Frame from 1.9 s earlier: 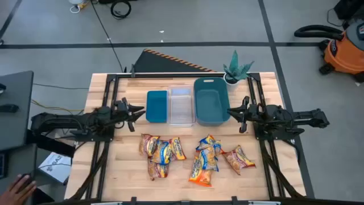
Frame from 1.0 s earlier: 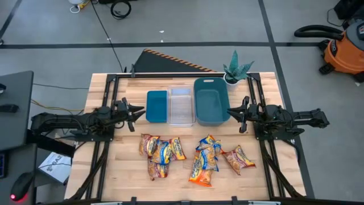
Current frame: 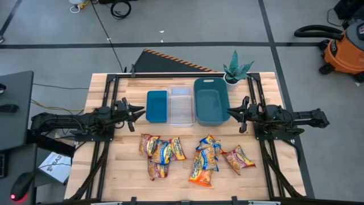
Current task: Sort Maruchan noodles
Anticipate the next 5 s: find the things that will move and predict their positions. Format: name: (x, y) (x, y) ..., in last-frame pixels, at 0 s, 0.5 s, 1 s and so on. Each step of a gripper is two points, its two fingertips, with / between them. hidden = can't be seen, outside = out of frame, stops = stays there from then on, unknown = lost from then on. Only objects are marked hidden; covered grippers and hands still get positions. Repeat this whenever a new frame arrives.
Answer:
blue noodle packet: (162, 153) (162, 153) (162, 153) (162, 153) (162, 153) (162, 153) (162, 152) (162, 150) (172, 127) (177, 111) (178, 113)
robot's left gripper: (145, 107)/(146, 111) (145, 107)/(146, 111) (145, 107)/(146, 111) (147, 118)/(147, 121) (149, 139)/(147, 143) (160, 141)/(158, 149) (161, 143)/(159, 150) (160, 146)/(160, 146) (169, 126)/(169, 126) (176, 104)/(176, 105) (181, 111)/(181, 117)

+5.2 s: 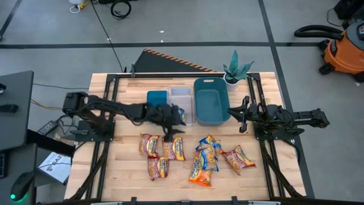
blue noodle packet: (208, 159) (208, 159) (209, 159) (204, 148) (197, 133) (186, 113) (180, 101) stops
blue noodle packet: (209, 148) (209, 148) (209, 148) (209, 148) (209, 148) (209, 148) (209, 148) (209, 148) (207, 147) (202, 146) (197, 138)
robot's left gripper: (187, 126)/(186, 133) (201, 143)/(199, 150) (203, 149)/(201, 154) (203, 148)/(203, 148) (188, 115)/(188, 115) (178, 92)/(178, 93) (190, 120)/(190, 125) (197, 141)/(196, 150) (198, 144)/(197, 151) (198, 148)/(198, 148) (198, 133)/(198, 133)

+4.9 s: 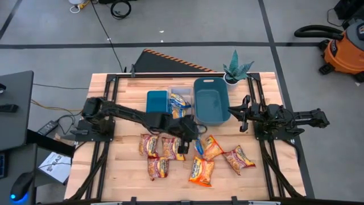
blue noodle packet: (198, 145) (192, 113) (184, 93) stops
maroon noodle packet: (173, 149) (173, 149) (173, 149) (173, 149) (173, 149) (173, 149) (173, 149) (176, 149) (207, 122) (208, 95) (209, 96)
robot's left gripper: (198, 137)/(198, 137) (189, 106)/(189, 106) (176, 95)/(176, 96) (178, 104)/(178, 108) (173, 133)/(172, 139) (173, 153)/(172, 159) (173, 154)/(173, 160) (178, 154)/(178, 154) (200, 120)/(200, 120) (209, 87)/(209, 87) (209, 91)/(209, 92)

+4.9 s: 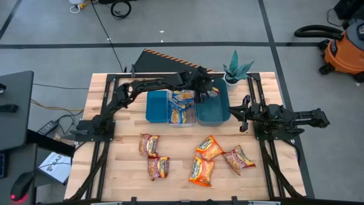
maroon noodle packet: (209, 92) (208, 112) stops
maroon noodle packet: (149, 145) (149, 145) (149, 145) (149, 145) (149, 145) (151, 143) hidden (196, 116) (208, 109) stops
robot's left gripper: (209, 87)/(209, 88) (206, 101)/(205, 109) (181, 138)/(180, 146) (160, 139)/(160, 143) (158, 136)/(160, 141) (156, 139)/(156, 139) (166, 136)/(166, 136) (200, 101)/(200, 101) (211, 103)/(211, 104) (213, 105)/(213, 111) (198, 140)/(195, 148)

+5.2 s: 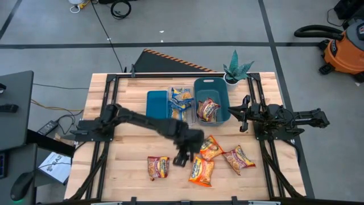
maroon noodle packet: (158, 167) (158, 167) (158, 167) (157, 166) (159, 165) hidden (188, 125) (205, 102) (211, 92) (209, 96) (209, 97)
robot's left gripper: (191, 152)/(189, 159) (163, 167)/(163, 174) (152, 172)/(155, 178) (152, 173)/(155, 179) (153, 170)/(153, 170) (158, 152)/(158, 152) (179, 122)/(179, 122) (203, 94)/(203, 94) (207, 84)/(208, 85) (199, 94)/(200, 103) (197, 115)/(197, 122)

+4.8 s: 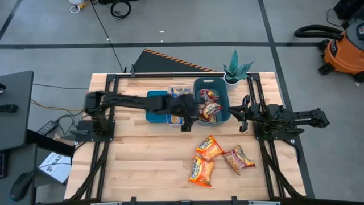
maroon noodle packet: (238, 159) (238, 159) (238, 159) (238, 159) (238, 159) (238, 159) hidden hidden hidden (211, 110) (211, 110)
robot's left gripper: (200, 111)/(199, 118) (187, 122)/(187, 129) (175, 119)/(175, 126) (173, 119)/(173, 126) stops
robot's right gripper: (228, 110)/(228, 108) (229, 108)/(229, 106) (223, 119)/(222, 117) (225, 134)/(225, 132) (226, 152)/(227, 149) (226, 157)/(227, 152) (226, 153)/(226, 152) (226, 139)/(226, 139) (220, 124)/(220, 124) (213, 102)/(213, 102) (205, 100)/(205, 100)

